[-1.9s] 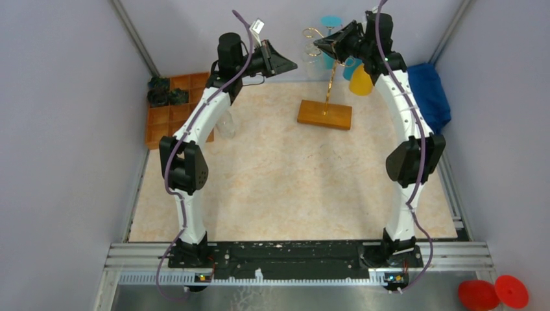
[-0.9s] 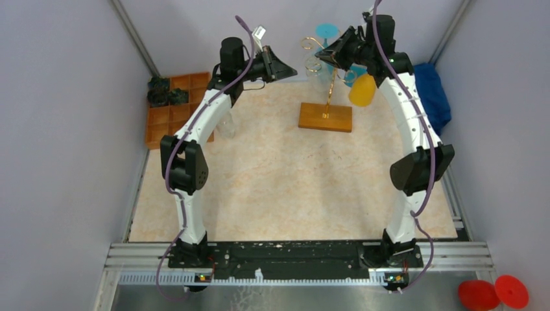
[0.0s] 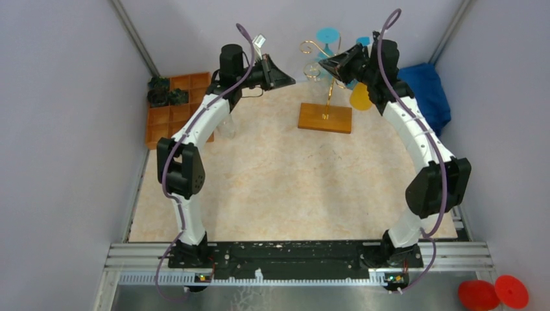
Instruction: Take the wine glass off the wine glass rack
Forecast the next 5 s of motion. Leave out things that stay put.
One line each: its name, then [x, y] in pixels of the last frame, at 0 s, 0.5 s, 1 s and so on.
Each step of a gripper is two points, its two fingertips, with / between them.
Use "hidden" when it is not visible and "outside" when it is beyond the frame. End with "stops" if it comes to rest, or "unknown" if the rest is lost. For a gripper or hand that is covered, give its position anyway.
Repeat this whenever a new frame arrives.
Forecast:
clear wine glass: [321, 82] [322, 82] [324, 86] [325, 85] [325, 80] [325, 81] [326, 84] [327, 86] [327, 93] [319, 105] [312, 109]
left gripper: [296, 81]/[296, 83] [295, 82]/[295, 84] [294, 83]/[294, 86] [294, 84]/[294, 86] [293, 85]/[293, 88] [293, 85]/[293, 87] [294, 84]/[294, 87] [294, 85]/[294, 88] [293, 86]/[293, 89] [291, 89]/[291, 92] [284, 112]/[283, 115]
right gripper: [319, 61]/[320, 64] [321, 60]/[322, 63] [324, 64]/[325, 66] [326, 62]/[327, 65] [328, 59]/[329, 61] [330, 60]/[330, 63] [331, 62]/[331, 65] [332, 66]/[333, 69] [331, 73]/[332, 76] [321, 87]/[322, 89] [317, 94]/[317, 97]

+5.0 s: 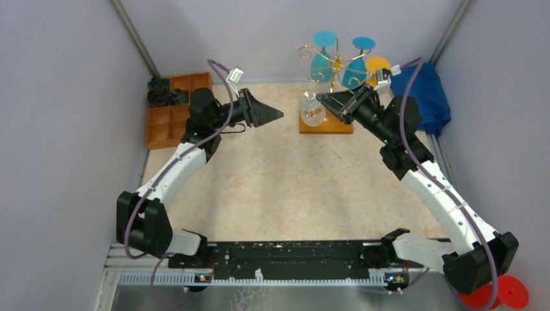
clear wine glass: [312, 109] [307, 96] [299, 102] [293, 105] [278, 112] [268, 87] [232, 68] [244, 107] [246, 118] [245, 123] [245, 123]
left gripper: [284, 113]/[283, 117] [286, 117]/[280, 126] [282, 105]/[280, 113] [281, 105]/[279, 113] [277, 110]/[276, 117] [271, 88]/[270, 94] [243, 64]/[240, 73] [257, 107]/[242, 107] [255, 115]/[242, 114] [253, 120]/[240, 118] [253, 114]/[240, 113]
right gripper: [316, 95]/[316, 98] [317, 89]/[318, 92] [315, 94]/[316, 96] [308, 98]/[309, 102] [296, 105]/[298, 111] [299, 108]/[293, 113] [319, 100]/[318, 104] [339, 104]/[338, 109] [339, 108]/[338, 113] [337, 109]/[336, 113] [333, 105]/[332, 110]

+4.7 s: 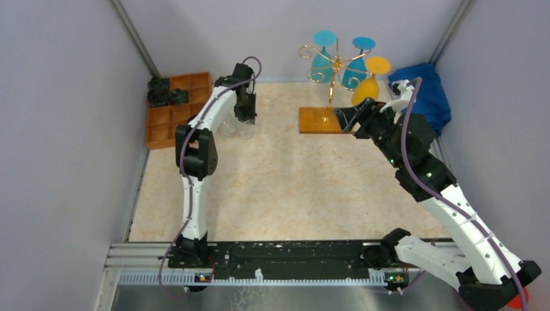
gold wine glass rack with wooden base: [332, 90] [332, 90] [332, 90] [332, 90] [332, 90] [332, 90] [332, 92] [329, 97] [324, 111] [323, 125] [323, 129]
yellow wine glass: [370, 84] [370, 84] [370, 84] [370, 84] [370, 84] [370, 84] [370, 87] [368, 91] [358, 98] [358, 112] [361, 113]
light blue wine glass: [322, 58] [322, 58] [322, 58] [322, 58] [322, 58] [322, 58] [323, 59] [320, 63] [311, 71] [304, 91] [301, 97]
darker blue wine glass: [358, 64] [358, 64] [358, 64] [358, 64] [358, 64] [358, 64] [358, 66] [354, 71] [344, 79] [337, 90] [336, 92]
left gripper: [253, 122]/[241, 120] [253, 107]/[239, 107] [267, 92]/[260, 94] [278, 84]/[278, 88] [278, 87]/[278, 90] stops
right gripper: [336, 109]/[335, 113] [330, 102]/[329, 106] [325, 77]/[330, 83] [325, 61]/[335, 67] [329, 67]/[339, 70] [333, 68]/[339, 70] [334, 71]/[340, 73] [333, 72]/[339, 75] [327, 81]/[333, 85] [325, 98]/[330, 103] [321, 93]/[327, 103]

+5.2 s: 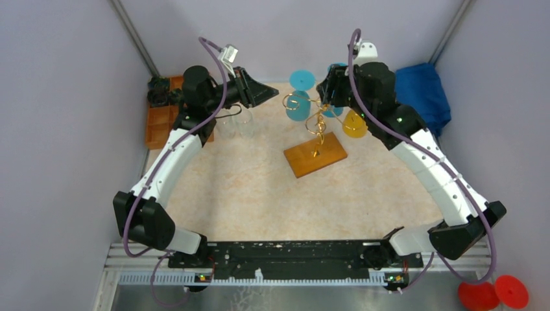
yellow wine glass: [361, 112] [361, 112] [361, 112] [361, 112] [361, 112] [361, 110] [364, 106] [360, 111] [351, 113] [350, 99] [355, 94]
right gripper: [318, 88]/[325, 101] [360, 77]/[363, 93] [380, 88]/[384, 96] [382, 89]/[386, 95] [380, 87]/[384, 93] [378, 89]/[380, 94] [376, 87]/[378, 91] [375, 89]/[376, 93] [365, 91]/[367, 93] [364, 76]/[365, 79] [368, 71]/[369, 74]

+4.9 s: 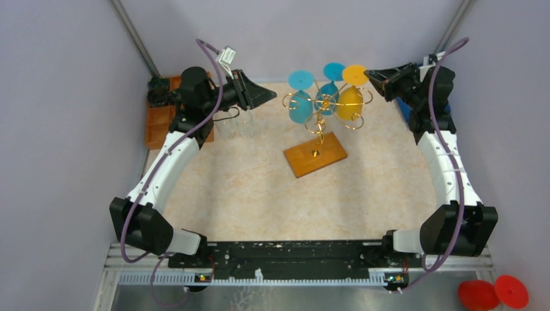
yellow wine glass: [352, 94] [378, 94] [395, 61] [342, 60] [311, 63] [290, 74] [281, 88] [192, 36] [202, 106] [222, 133] [234, 148]
left gripper: [277, 92]/[276, 96] [277, 92]/[276, 96] [280, 85]/[281, 91] [288, 72]/[287, 77] [278, 74]/[279, 83] [272, 83]/[273, 89] [269, 98]/[268, 104] [206, 54]/[197, 62] [213, 110]/[204, 116] [231, 134]/[222, 136] [243, 147]/[236, 144]
right gripper: [364, 70]/[365, 74] [391, 73]/[392, 76] [416, 51]/[416, 55] [372, 47]/[372, 50] [342, 47]/[341, 51] [326, 55]/[326, 58] [323, 59]/[324, 64] [348, 55]/[345, 60] [351, 58]/[349, 63] [344, 65]/[341, 70] [346, 67]/[343, 71]

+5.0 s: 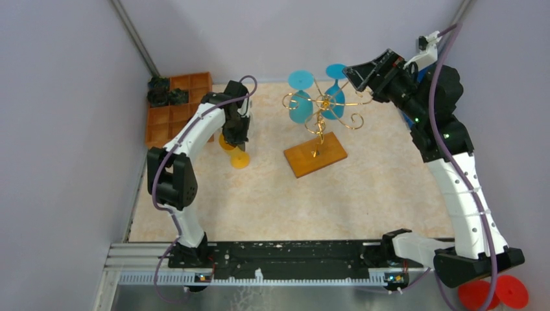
light blue wine glass: [301, 98] [301, 98] [301, 98] [301, 98] [301, 98] [297, 97] [301, 97] [301, 97] [298, 89] [304, 82] [303, 84]
left gripper: [244, 148]/[237, 144] [246, 146]/[236, 145] [247, 122]/[240, 122] [274, 89]/[272, 93] [290, 77]/[290, 82] [293, 77]/[292, 82] stops
right gripper: [346, 67]/[343, 71] [342, 68]/[339, 72] [338, 68]/[334, 72] [336, 67]/[333, 72] [336, 67]/[333, 72] [337, 66]/[334, 71] [337, 66]/[334, 71] [338, 66]/[335, 71] [338, 68]/[335, 72] [339, 70]/[336, 74] [336, 72]/[333, 76]

